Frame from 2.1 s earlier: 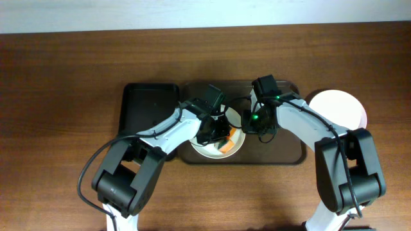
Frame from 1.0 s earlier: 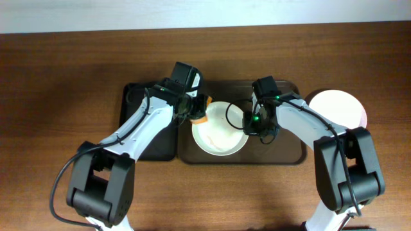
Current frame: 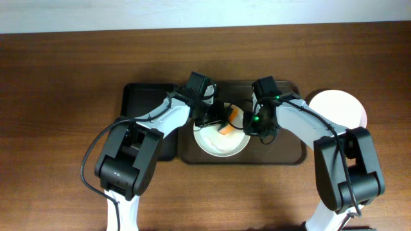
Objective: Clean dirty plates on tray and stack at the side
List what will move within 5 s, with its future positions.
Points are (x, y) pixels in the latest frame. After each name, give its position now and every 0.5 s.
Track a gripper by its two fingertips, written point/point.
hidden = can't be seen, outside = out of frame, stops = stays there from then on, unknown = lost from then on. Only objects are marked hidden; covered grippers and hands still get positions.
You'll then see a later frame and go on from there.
green and orange sponge: (228, 121) (203, 117) (174, 122) (158, 129) (157, 130) (157, 131) (157, 132) (158, 131) (159, 129) (160, 123) (160, 121)
robot's left gripper: (227, 120)/(227, 120) (206, 115)/(206, 115) (158, 113)/(158, 113) (154, 130)/(162, 130) (153, 118)/(168, 119) (153, 120)/(167, 121) (160, 133)/(160, 133) (153, 118)/(171, 119) (162, 118)/(162, 118) (151, 118)/(170, 119) (164, 128)/(164, 128)

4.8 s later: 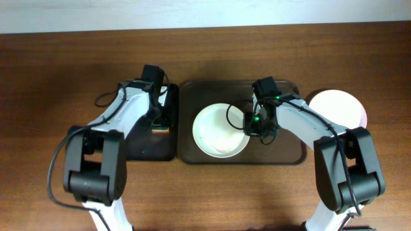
white plate: (221, 130) (221, 130) (222, 131) (233, 121) (250, 105) (258, 92) (264, 90) (275, 98) (321, 112) (345, 119) (337, 116)
robot's left gripper: (155, 125)/(172, 125) (158, 130)/(168, 130) (142, 120)/(171, 119) (129, 110)/(162, 108) (127, 110)/(160, 107) (128, 114)/(160, 111) (128, 114)/(160, 111) (127, 115)/(160, 112) (127, 115)/(160, 112) (127, 115)/(160, 112) (127, 119)/(159, 115)
robot's right gripper: (247, 132)/(250, 132) (247, 132)/(250, 133) (248, 130)/(249, 130) (259, 123)/(259, 123) (290, 103)/(290, 103) (279, 91)/(279, 91) (282, 89)/(282, 89) (308, 102)/(308, 102) (374, 127)/(375, 127) (357, 114)/(366, 125) (288, 113)/(317, 117)

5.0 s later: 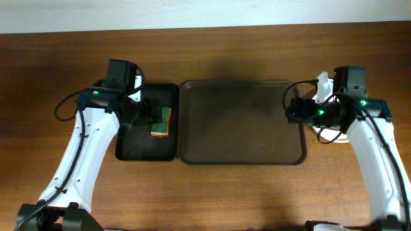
robot's left gripper: (127, 119)/(159, 115) (113, 130)/(149, 127) (108, 148)/(145, 147) (108, 148)/(145, 147) (108, 148)/(145, 147) (108, 148)/(145, 147) (108, 148)/(145, 147) (108, 148)/(145, 147) (105, 153)/(142, 152) (103, 143)/(139, 142) (111, 145)/(147, 148)
robot's right gripper: (288, 113)/(317, 117) (303, 129)/(339, 130) (307, 139)/(346, 138) (307, 140)/(346, 139) (292, 145)/(329, 137) (287, 137)/(323, 130) (281, 144)/(314, 137) stops

